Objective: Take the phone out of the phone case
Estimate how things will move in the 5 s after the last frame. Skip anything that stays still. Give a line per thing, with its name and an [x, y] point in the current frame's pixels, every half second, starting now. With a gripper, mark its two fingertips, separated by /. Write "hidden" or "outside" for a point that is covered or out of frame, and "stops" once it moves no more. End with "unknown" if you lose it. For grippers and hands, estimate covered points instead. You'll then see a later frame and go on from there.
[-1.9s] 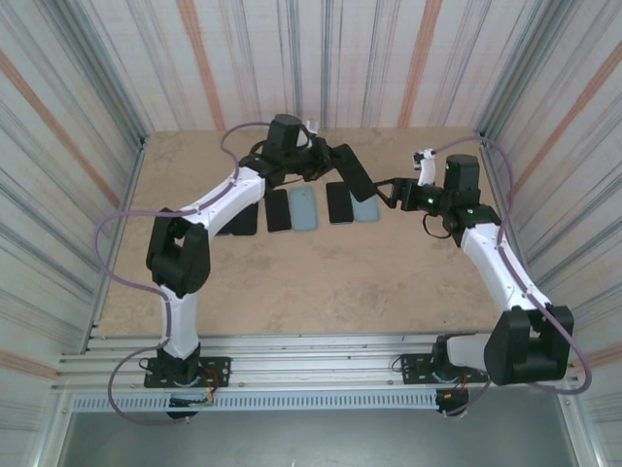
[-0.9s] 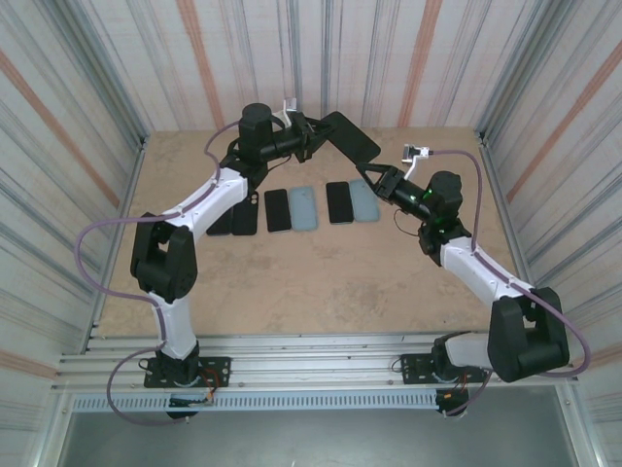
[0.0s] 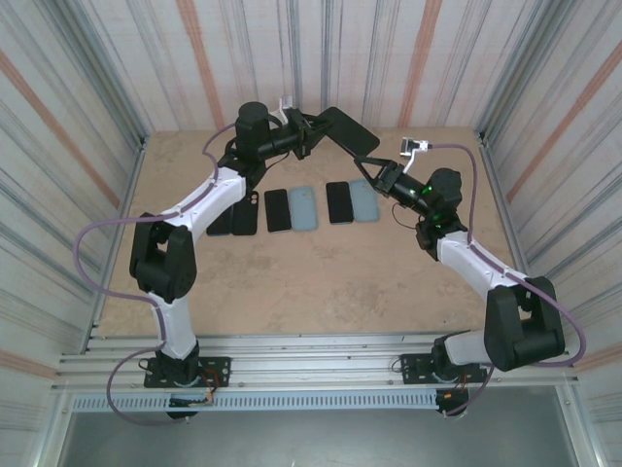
phone with magenta edges: [348, 132] [348, 131] [338, 132] [325, 139] [308, 153] [303, 158] [301, 160] [300, 163] [297, 166] [297, 170] [300, 162]
black phone case: [348, 132] [348, 131] [338, 132] [325, 139] [308, 153] [303, 158] [301, 160] [300, 163] [297, 166] [297, 170] [300, 162]
robot's left gripper: [332, 124]/[332, 121] [332, 121]/[332, 118] [327, 120]/[327, 118] [316, 122]/[316, 122] [302, 138]/[301, 139] [295, 147]/[294, 148] [294, 145]/[293, 147] [294, 146]/[293, 148] [294, 148]/[293, 150] [293, 154]/[293, 155] [292, 142]/[293, 142]
robot's right gripper: [356, 159]/[357, 160] [357, 161]/[358, 161] [362, 164]/[366, 166] [353, 185]/[361, 178] [333, 199]/[336, 192] [323, 197]/[325, 190] [321, 197]/[323, 192] [320, 196]/[321, 193] [318, 200]/[318, 197] [313, 182]/[314, 179] [329, 188]/[334, 178]

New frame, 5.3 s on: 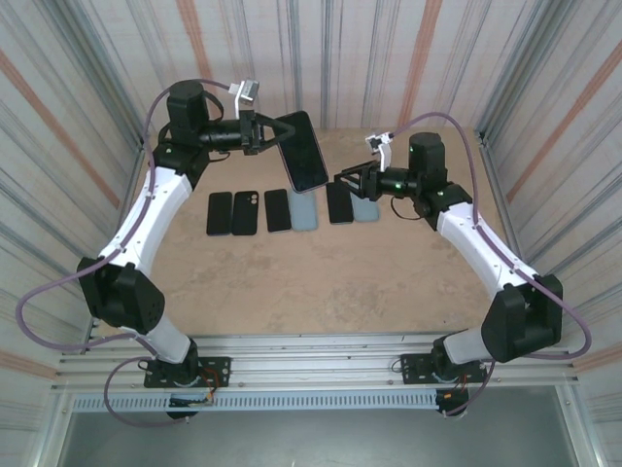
phone with magenta edges: [301, 152] [303, 145] [305, 140] [307, 139] [309, 138] [310, 140] [311, 147] [312, 151] [324, 147] [326, 140] [326, 141]
black phone case: [301, 152] [303, 145] [305, 140] [307, 139] [309, 138] [310, 140] [311, 147] [312, 151] [324, 148] [327, 141] [326, 142]
robot's left gripper: [292, 132]/[292, 131] [291, 127]/[291, 125] [291, 122]/[291, 120] [291, 123]/[291, 121] [292, 119]/[292, 117] [302, 123]/[302, 120] [305, 126]/[305, 122] [303, 136]/[304, 123] [291, 159]/[293, 141] [313, 171]/[313, 151] [322, 168]/[321, 150]
robot's right gripper: [335, 179]/[342, 174] [341, 160]/[345, 161] [335, 161]/[338, 161] [337, 156]/[339, 157] [332, 161]/[335, 162] [328, 157]/[329, 159] [327, 153]/[327, 153] [326, 158]/[326, 158] [332, 155]/[332, 156] stops

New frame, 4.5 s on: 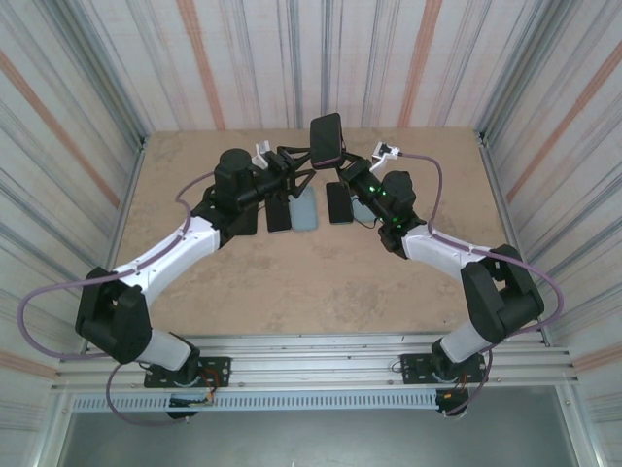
phone with magenta edges: [326, 140] [326, 141] [325, 142] [321, 140] [320, 139] [321, 136] [318, 132] [340, 155] [382, 181] [398, 187] [399, 192]
black phone case: [327, 141] [326, 142] [325, 144] [321, 143] [321, 144] [321, 144] [339, 149] [381, 158] [419, 171] [429, 176] [429, 180]
robot's left gripper: [313, 170]/[313, 151] [323, 168]/[321, 150] [323, 164]/[322, 148] [318, 155]/[316, 144] [318, 146]/[318, 143] [321, 143]/[321, 140] [318, 140]/[317, 137] [335, 156]/[335, 154] [381, 190]/[382, 188] [398, 192]/[399, 190] [399, 200]/[400, 198]
robot's right gripper: [332, 150]/[332, 151] [331, 151]/[331, 151] [329, 151]/[329, 152] [324, 151]/[324, 152] [323, 152]/[323, 152] [322, 153]/[322, 153] [342, 160]/[342, 160] [383, 167]/[383, 168] [428, 184]/[429, 184] [436, 182]/[436, 182] [434, 187]/[435, 188]

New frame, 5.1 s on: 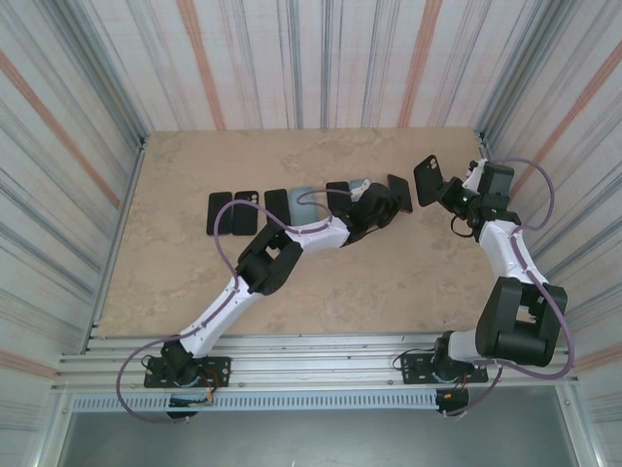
black phone case: [429, 181] [429, 180] [427, 187] [433, 192] [431, 194] [426, 194] [424, 192] [424, 194] stops
robot's left gripper: [399, 199]/[400, 197] [399, 200]/[402, 196] [396, 208]/[407, 197] [392, 209]/[406, 198] [387, 209]/[402, 198] [387, 208]/[403, 198] [386, 191]/[402, 181] [384, 197]/[400, 186] [379, 203]/[395, 193] [309, 197]/[336, 195] [208, 217]/[240, 218]
robot's right gripper: [434, 188]/[435, 188] [434, 187]/[435, 188] [433, 193]/[433, 194] [437, 199]/[438, 200] [436, 202]/[437, 203] [432, 201]/[432, 201] [430, 196]/[432, 199] [429, 199]/[437, 205] [428, 202]/[442, 211] [403, 183]/[431, 190] [411, 213]/[441, 218]

